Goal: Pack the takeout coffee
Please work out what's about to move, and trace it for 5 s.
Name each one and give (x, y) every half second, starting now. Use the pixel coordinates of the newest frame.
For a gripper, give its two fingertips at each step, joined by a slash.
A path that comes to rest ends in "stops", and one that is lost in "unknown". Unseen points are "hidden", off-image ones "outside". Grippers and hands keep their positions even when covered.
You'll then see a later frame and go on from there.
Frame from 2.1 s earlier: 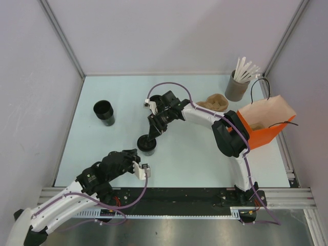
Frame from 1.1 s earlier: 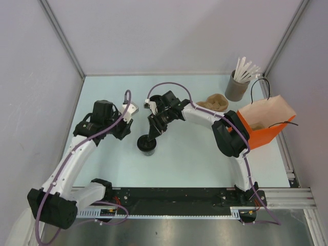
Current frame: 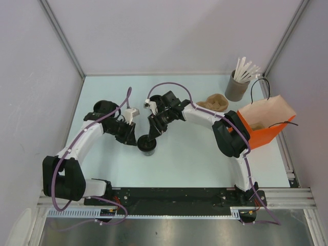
robot's left gripper: (135, 143)/(137, 144) (136, 143)/(138, 144) (137, 144)/(138, 145) (136, 138)/(138, 138) (138, 137)/(140, 138) (139, 137)/(140, 138) (139, 137)/(140, 138) (138, 123)/(142, 126) (139, 129)/(143, 132) (139, 129)/(143, 132) (137, 127)/(142, 131)
robot's right gripper: (149, 141)/(151, 138) (149, 141)/(151, 138) (149, 141)/(151, 139) (149, 141)/(151, 139) (149, 141)/(151, 139) (149, 141)/(151, 139) (148, 142)/(150, 139) (148, 142)/(150, 138) (149, 141)/(152, 136) (149, 140)/(153, 135) (146, 134)/(150, 129)

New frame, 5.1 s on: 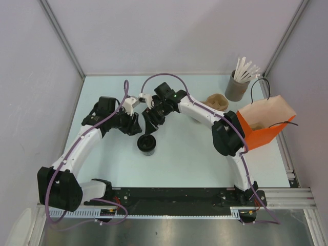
black lidded coffee cup: (147, 145) (147, 145) (147, 145) (147, 145) (147, 145) (147, 144) (147, 144) (149, 142) (162, 136) (188, 137) (209, 150)
robot's left gripper: (136, 126)/(142, 130) (134, 125)/(142, 132) (123, 121)/(135, 128) (105, 109)/(121, 113) (103, 109)/(119, 112) (102, 109)/(118, 112) (102, 108)/(118, 112) (102, 109)/(118, 112) (102, 109)/(118, 112) (103, 109)/(118, 112) (104, 110)/(120, 113)
robot's right gripper: (146, 134)/(150, 128) (159, 142)/(163, 134) (154, 141)/(156, 129) (144, 146)/(145, 136) (143, 149)/(144, 139) (143, 148)/(144, 143) (144, 147)/(144, 147) (147, 145)/(147, 145) (158, 138)/(158, 138) (187, 139)/(187, 139) (208, 154)/(208, 154)

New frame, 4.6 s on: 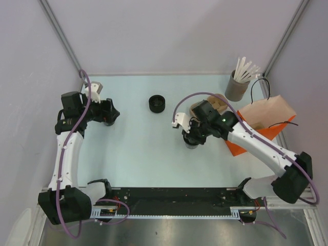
black lidded coffee cup: (193, 138) (212, 153) (214, 156) stops
orange paper bag: (260, 124) (260, 124) (260, 124) (260, 124) (260, 124) (260, 124) (260, 124) (258, 122) (246, 118) (236, 116) (222, 116)
robot's right gripper: (191, 141)/(191, 141) (210, 156)/(210, 156) (211, 159)/(212, 158) (211, 161)/(213, 151) (217, 116)/(224, 108) (231, 111)/(239, 106) (234, 119)/(239, 116) (231, 117)/(231, 117) (216, 113)/(216, 113) (214, 109)/(214, 109) (201, 108)/(201, 108)

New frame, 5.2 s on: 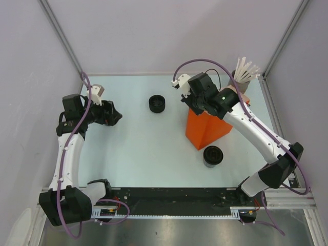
black lidded coffee cup: (213, 156) (213, 156) (213, 156) (213, 156) (213, 156) (213, 156) (213, 156) (213, 156) (212, 156) (217, 144) (228, 121)
orange paper bag: (216, 116) (195, 122) (175, 124) (171, 125) stops
robot's right gripper: (193, 106)/(193, 106) (170, 113)/(170, 113) (150, 121)/(150, 121) (145, 131)/(148, 122) (188, 122)/(192, 104) (212, 153)/(213, 143) (213, 163)/(214, 154) (211, 162)/(212, 154) (211, 161)/(211, 157) (212, 159)/(212, 159) (222, 135)/(222, 135)

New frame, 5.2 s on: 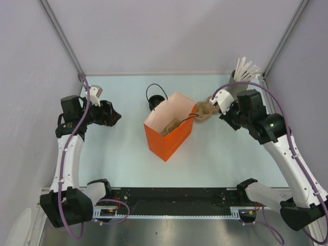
black lidded coffee cup: (232, 111) (199, 87) (178, 91) (176, 107) (176, 116) (177, 118) (178, 117) (179, 116) stops
robot's left gripper: (105, 111)/(120, 115) (105, 112)/(120, 116) (97, 96)/(114, 103) (109, 83)/(125, 91) (131, 75)/(144, 86) (142, 76)/(154, 87) (146, 76)/(156, 86) (148, 78)/(156, 87) (149, 80)/(157, 87) (147, 80)/(157, 88) (126, 71)/(139, 79)
robot's right gripper: (227, 117)/(227, 117) (211, 76)/(211, 76) (178, 97)/(178, 97) (175, 110)/(175, 110) (175, 116)/(175, 116) (176, 118)/(176, 118) (177, 119)/(177, 119) (178, 118)/(178, 118) stops

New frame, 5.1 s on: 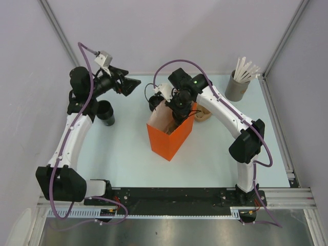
black lidded coffee cup: (180, 115) (180, 115) (180, 115) (180, 115) (180, 117) (179, 119) (178, 119) stops
robot's left gripper: (129, 72)/(140, 80) (141, 80)/(148, 89) (147, 85)/(150, 89) (148, 87)/(148, 87) stops

